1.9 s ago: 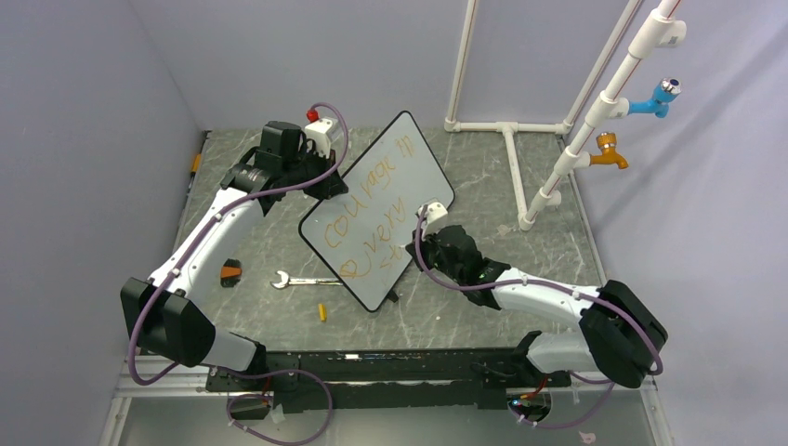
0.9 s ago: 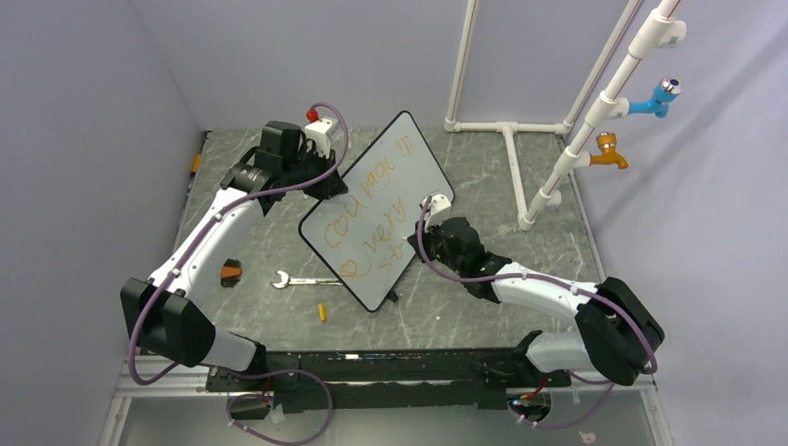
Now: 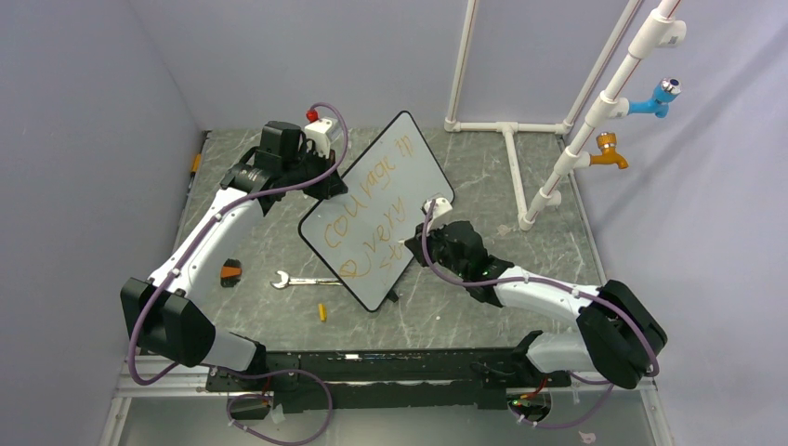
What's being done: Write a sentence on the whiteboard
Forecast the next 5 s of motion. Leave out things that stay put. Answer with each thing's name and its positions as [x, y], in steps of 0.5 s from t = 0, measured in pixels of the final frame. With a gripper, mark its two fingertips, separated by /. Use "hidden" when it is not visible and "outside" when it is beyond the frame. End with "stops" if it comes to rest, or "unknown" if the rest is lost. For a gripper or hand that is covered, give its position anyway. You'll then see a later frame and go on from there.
white marker pen: [408, 243] [409, 246] [412, 248] [414, 247] [416, 242] [420, 235] [423, 229] [422, 227] [419, 229] [419, 232] [425, 242]
robot's right gripper: [405, 242]/[408, 241] [408, 247]/[410, 245] [409, 246]/[411, 245] [414, 247]/[417, 246] [416, 243]/[419, 242] [420, 233]/[422, 232] [424, 227]/[427, 227] [422, 225]/[424, 225] [418, 228]/[420, 227] [417, 229]/[420, 228] [423, 240]/[426, 240]

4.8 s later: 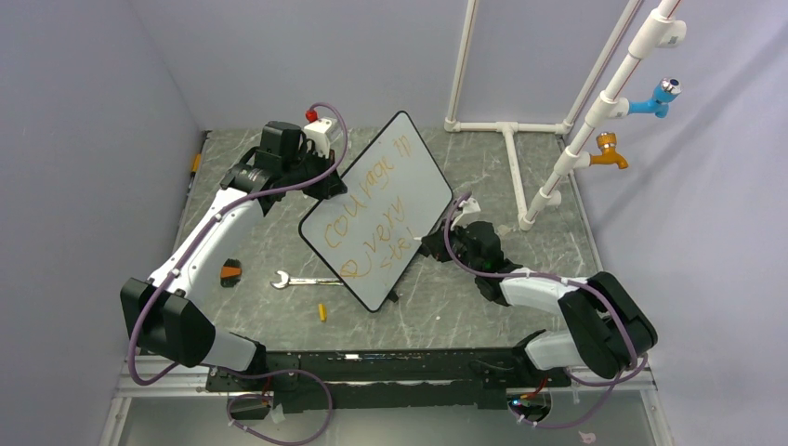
white marker pen: [424, 240] [427, 246] [424, 232] [419, 228] [417, 223] [419, 224] [421, 226] [422, 228] [420, 234] [430, 217] [437, 212]
robot's right gripper: [422, 239]/[425, 238] [427, 245]/[430, 244] [422, 230]/[425, 229] [418, 228]/[421, 228] [416, 223]/[419, 222] [419, 218]/[421, 217] [420, 221]/[423, 221] [420, 227]/[423, 227] [418, 233]/[421, 232] [430, 209]/[433, 208] [439, 210]/[442, 210]

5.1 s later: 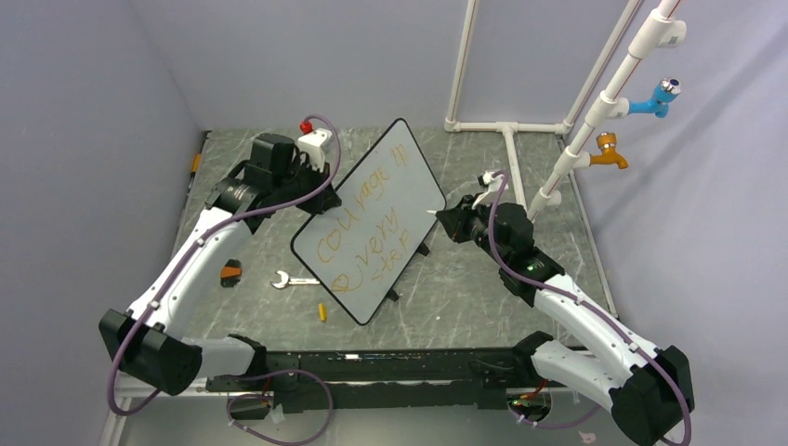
black-framed whiteboard: [371, 222] [363, 228] [370, 219] [376, 227] [380, 233] [395, 237] [419, 242] stops
white marker pen: [438, 213] [440, 217] [449, 214] [453, 213] [455, 212] [459, 212] [464, 212] stops
robot's left gripper: [337, 200]/[337, 200] [326, 210]/[327, 211] [336, 203]/[336, 203] [341, 215]/[341, 215] [341, 223]/[342, 223] [344, 228]/[347, 228] [379, 228]/[382, 228] [375, 229]/[382, 231] [368, 232]/[378, 236] [374, 241]/[388, 247] [365, 229]/[388, 239]
robot's right gripper: [439, 212]/[442, 211] [439, 215]/[442, 214] [449, 212]/[452, 211] [453, 210]/[456, 210] [454, 210]/[458, 210] [456, 210]/[459, 209] [463, 211]/[466, 210] stops

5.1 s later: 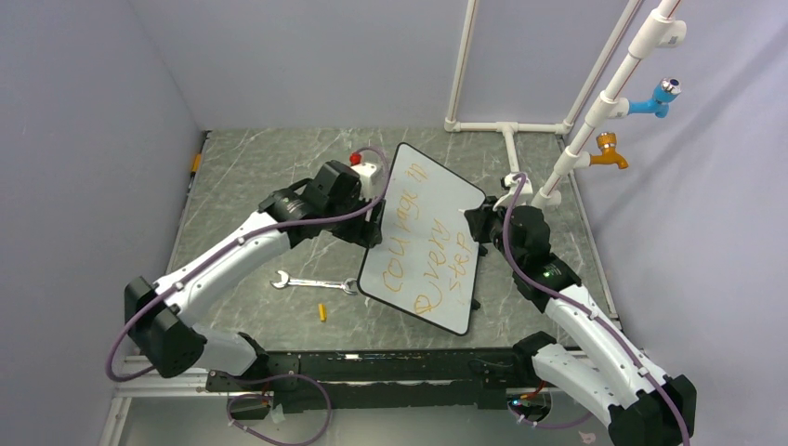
white marker pen: [469, 213] [468, 211] [467, 209] [468, 208] [468, 208] [467, 207] [460, 203] [454, 198] [442, 189] [429, 191] [413, 188]
yellow marker cap: [323, 313] [323, 313] [323, 313] [323, 313] [322, 313] [319, 305] [309, 270] [299, 236] [307, 200] [335, 174] [355, 166]
robot's left gripper: [356, 229]/[381, 239] [293, 279]/[319, 281] [304, 304]/[318, 303] [313, 307]/[326, 307] [316, 309]/[326, 309] [321, 307]/[321, 307] [310, 272]/[310, 272] [300, 237]/[300, 237] [307, 198]/[307, 198] [333, 169]/[333, 169] [356, 164]/[356, 164]
robot's right gripper: [468, 211]/[471, 211] [466, 206]/[469, 206] [466, 206]/[469, 206] [467, 208]/[470, 207] [467, 208]/[470, 207] [468, 206]/[471, 206] [461, 203]/[465, 202] [454, 197]/[457, 197] [440, 187]/[443, 186] [429, 189]/[430, 187] [409, 190]/[410, 187]

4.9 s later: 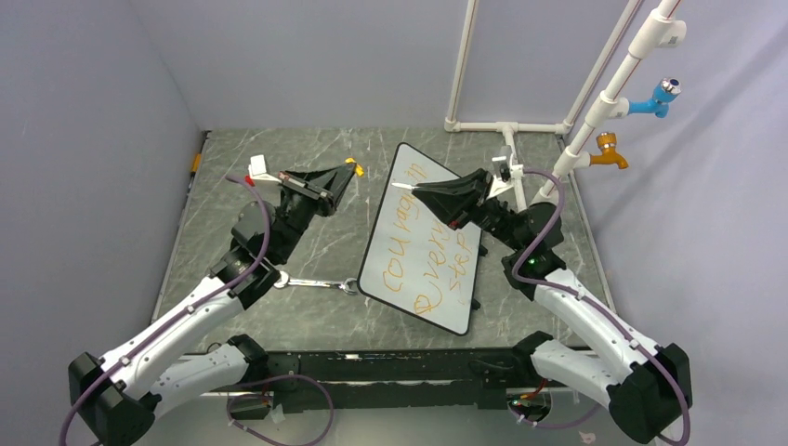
white marker pen: [416, 189] [393, 187] [387, 186] [383, 186] [381, 185] [379, 184] stops
robot's right gripper: [414, 189]/[415, 186] [390, 187]/[392, 184] [384, 186]/[386, 183] [379, 186]/[381, 183] [377, 185]/[379, 182] stops

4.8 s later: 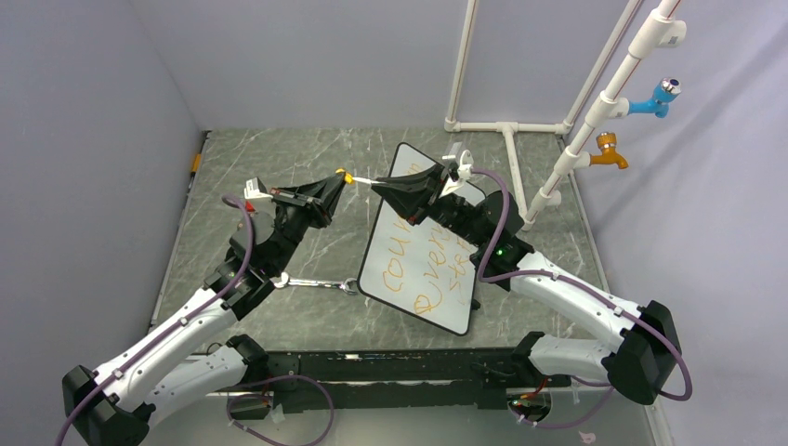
white marker pen: [374, 184] [373, 185] [371, 185] [365, 182] [359, 180] [352, 177] [342, 167] [338, 161] [343, 173] [373, 179] [380, 200]
yellow marker cap: [345, 176] [345, 175] [342, 174] [340, 173] [337, 172] [333, 170] [323, 158] [316, 152] [323, 166] [355, 173] [359, 195]
robot's left gripper: [343, 174]/[343, 174] [342, 173]/[342, 173] [340, 172]/[340, 172] [334, 170]/[334, 170] [335, 173]/[335, 173] [333, 172]/[333, 172] [323, 160]/[323, 160] [316, 151]/[316, 151] [323, 181]/[324, 166] [311, 184]/[328, 182] [333, 183]/[346, 192]
robot's right gripper: [373, 184]/[375, 181] [373, 185]/[375, 182] [371, 185]/[373, 182] [364, 181]/[366, 178] [356, 182]/[358, 179] [346, 179]/[349, 176] [334, 168]/[337, 165] [329, 159]/[332, 156] [336, 173]/[338, 170] [372, 180]/[374, 177] [378, 200]/[380, 197]

